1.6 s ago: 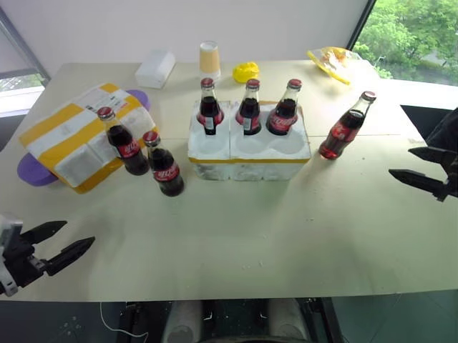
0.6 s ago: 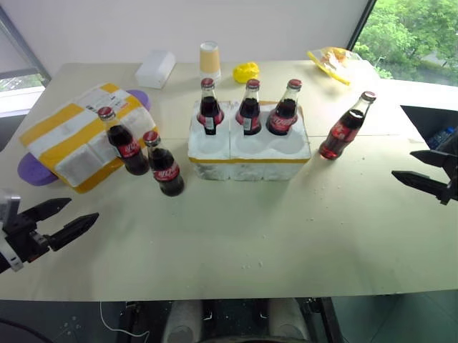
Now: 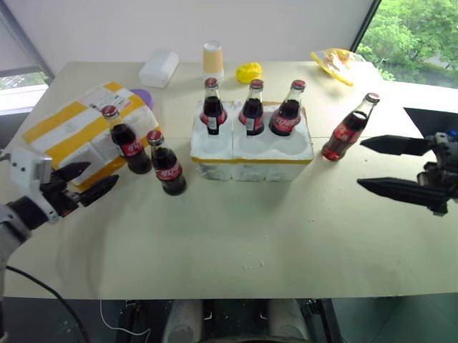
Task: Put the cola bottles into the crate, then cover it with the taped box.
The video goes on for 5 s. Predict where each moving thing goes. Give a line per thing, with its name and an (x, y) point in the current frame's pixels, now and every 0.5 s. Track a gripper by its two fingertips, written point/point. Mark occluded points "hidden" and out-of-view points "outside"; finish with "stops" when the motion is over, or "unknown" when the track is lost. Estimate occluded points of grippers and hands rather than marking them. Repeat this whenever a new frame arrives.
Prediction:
glass cola bottle: (128, 143) (130, 142) (133, 140) (133, 140) (124, 123) (102, 81) (151, 56) (232, 49) (293, 48) (306, 74) (291, 91)
glass cola bottle: (167, 166) (169, 165) (171, 164) (171, 164) (171, 164) (171, 164) (171, 164) (171, 164) (174, 162) (177, 161) hidden
glass cola bottle: (348, 129) (351, 130) (353, 131) (354, 131) (354, 131) (354, 131) (354, 132) (355, 132) (359, 134) stops
white foam box with yellow tape: (90, 135) (93, 134) (95, 132) (96, 132) (96, 132) (95, 130) (94, 130) (95, 130) (99, 128) stops
left gripper: (91, 163)/(119, 176) (106, 152)/(133, 163) (121, 141)/(147, 150) (129, 139)/(153, 147) (128, 126)/(147, 136) (119, 92)/(132, 107) (168, 68)/(181, 82) (245, 60)/(257, 73) (303, 60)/(313, 72) (314, 81)/(323, 93) (296, 98)/(307, 108)
right gripper: (360, 143)/(356, 181) (353, 137)/(347, 176) (346, 132)/(338, 172) (341, 135)/(333, 174) (337, 140)/(331, 178) (335, 142)/(328, 180) (333, 144)/(325, 180) (332, 144)/(322, 179) (333, 144)/(321, 177) (337, 141)/(323, 173) (344, 134)/(325, 166)

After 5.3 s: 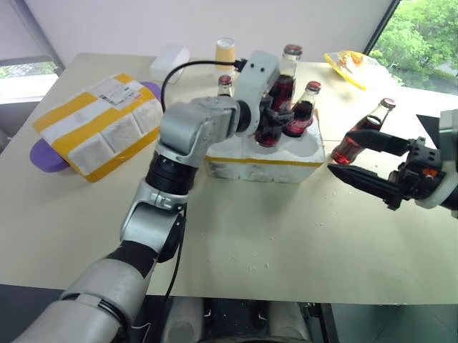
glass cola bottle: (278, 99) (273, 120) (268, 125) (262, 130) (259, 134) stops
glass cola bottle: hidden (176, 161) (174, 162) (172, 163) (171, 163) (171, 163) (171, 163) (168, 163) (175, 149) (200, 117) (216, 109)
left gripper: (283, 104)/(294, 114) (274, 116)/(289, 135) (230, 92)/(245, 114) (186, 68)/(200, 93) (122, 112)/(130, 144) (143, 139)/(155, 167) (163, 149)/(177, 173) (172, 153)/(184, 173) (181, 143)/(191, 161) (206, 111)/(215, 133) (218, 104)/(227, 126)
right gripper: (346, 134)/(327, 165) (348, 131)/(330, 163) (348, 131)/(329, 163) (347, 131)/(329, 163) (343, 139)/(331, 173) (335, 142)/(326, 178) (332, 142)/(324, 178) (332, 141)/(323, 176) (333, 141)/(322, 176) (336, 145)/(323, 179) (337, 146)/(323, 180)

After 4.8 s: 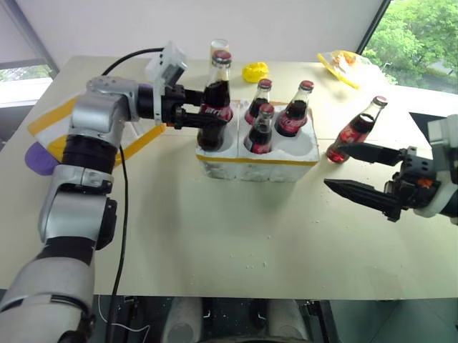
glass cola bottle: (215, 105) (216, 114) (216, 124) (217, 131) (217, 133) (215, 133) (212, 132) stops
glass cola bottle: (354, 131) (354, 131) (354, 131) (354, 131) (354, 131) (353, 131) (350, 130) (351, 127) (342, 121) (319, 110) (302, 122)
left gripper: (220, 101)/(228, 122) (215, 108)/(224, 131) (210, 116)/(220, 139) (196, 127)/(204, 155) (186, 139)/(191, 174) (195, 142)/(204, 179) (197, 141)/(207, 178) (199, 137)/(211, 176) (200, 135)/(212, 175) (200, 136)/(212, 175) (195, 138)/(208, 175)
right gripper: (338, 147)/(323, 181) (336, 145)/(323, 178) (335, 142)/(322, 176) (351, 137)/(333, 165) (376, 136)/(349, 147) (371, 139)/(342, 140) (360, 132)/(334, 133) (358, 126)/(334, 129) (346, 120)/(324, 124) (320, 111)/(298, 118) (307, 120)/(284, 129)

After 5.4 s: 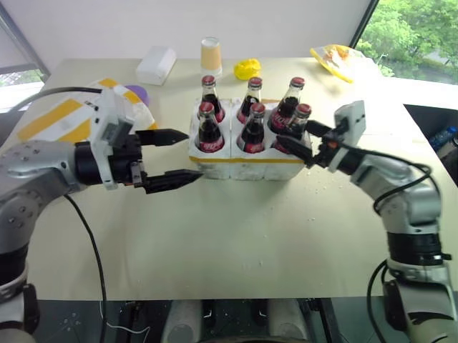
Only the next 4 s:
white foam box with yellow tape: (87, 132) (87, 132) (84, 132) (84, 132) (87, 127) (140, 73) (221, 26) (245, 64) (265, 101)
left gripper: (189, 136)/(203, 173) (89, 147)/(114, 171) (56, 162)/(75, 183) (48, 157)/(60, 178) (43, 151)/(48, 162) (78, 88)/(83, 99) (144, 31)/(147, 43) (170, 50)/(170, 62) (189, 68)/(188, 81)
right gripper: (300, 122)/(276, 136) (339, 83)/(321, 109) (328, 91)/(317, 126) (328, 91)/(319, 132) (332, 93)/(324, 135) (338, 104)/(327, 142) (341, 110)/(327, 147) (347, 108)/(329, 146) (351, 106)/(331, 144)

